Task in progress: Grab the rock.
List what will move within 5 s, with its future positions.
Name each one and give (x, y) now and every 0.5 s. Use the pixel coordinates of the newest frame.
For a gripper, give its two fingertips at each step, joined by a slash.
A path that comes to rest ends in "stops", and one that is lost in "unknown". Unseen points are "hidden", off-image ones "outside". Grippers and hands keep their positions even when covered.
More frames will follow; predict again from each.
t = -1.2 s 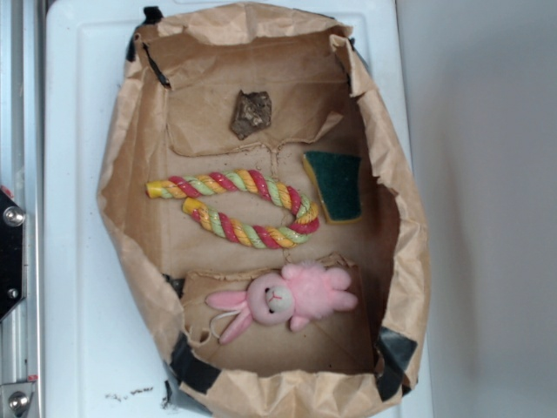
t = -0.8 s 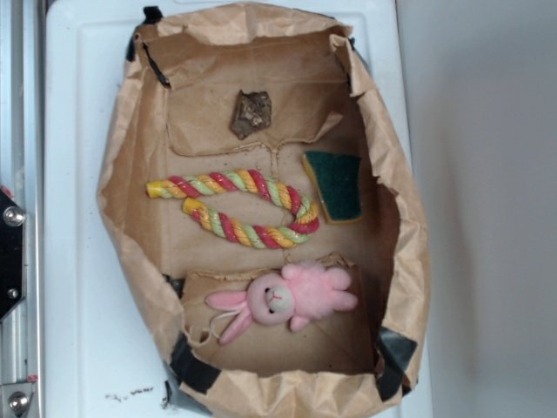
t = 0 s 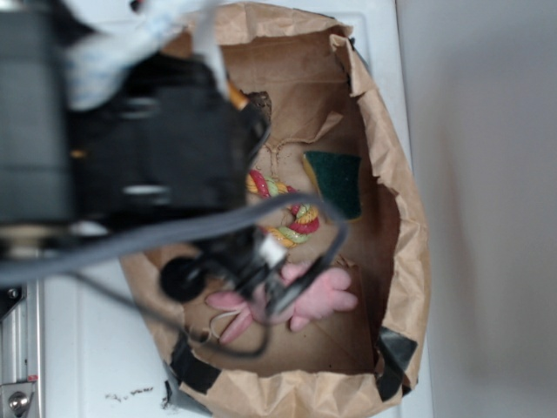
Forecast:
black robot gripper: (207, 135)/(264, 240) (198, 217)/(285, 299) (226, 188)/(300, 264) (263, 150)/(325, 217) (258, 129)/(324, 176) (193, 130)/(262, 157) (186, 117)/(256, 138) (198, 122)/(262, 130) (218, 127)/(276, 122) (236, 121)/(292, 116) (234, 117)/(287, 120)

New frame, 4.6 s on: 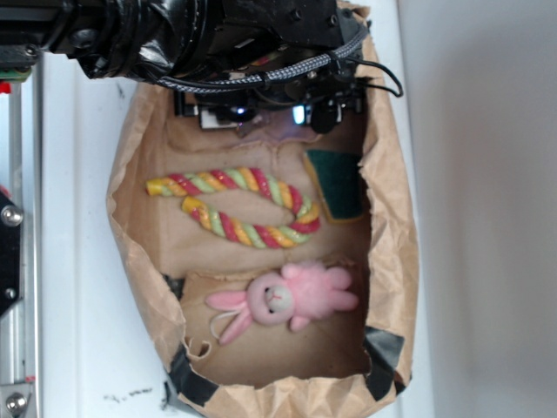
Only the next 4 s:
brown rock: (252, 113) (252, 113) (252, 113) (249, 114) (246, 114) (235, 121) (218, 133) hidden hidden
black robot gripper: (239, 118)/(295, 115) (232, 117)/(285, 122) (231, 113)/(280, 123) (229, 113)/(273, 124) (227, 113)/(266, 125) (216, 117)/(253, 137) (199, 124)/(236, 157) (200, 173)/(222, 229) (285, 179)/(287, 236)

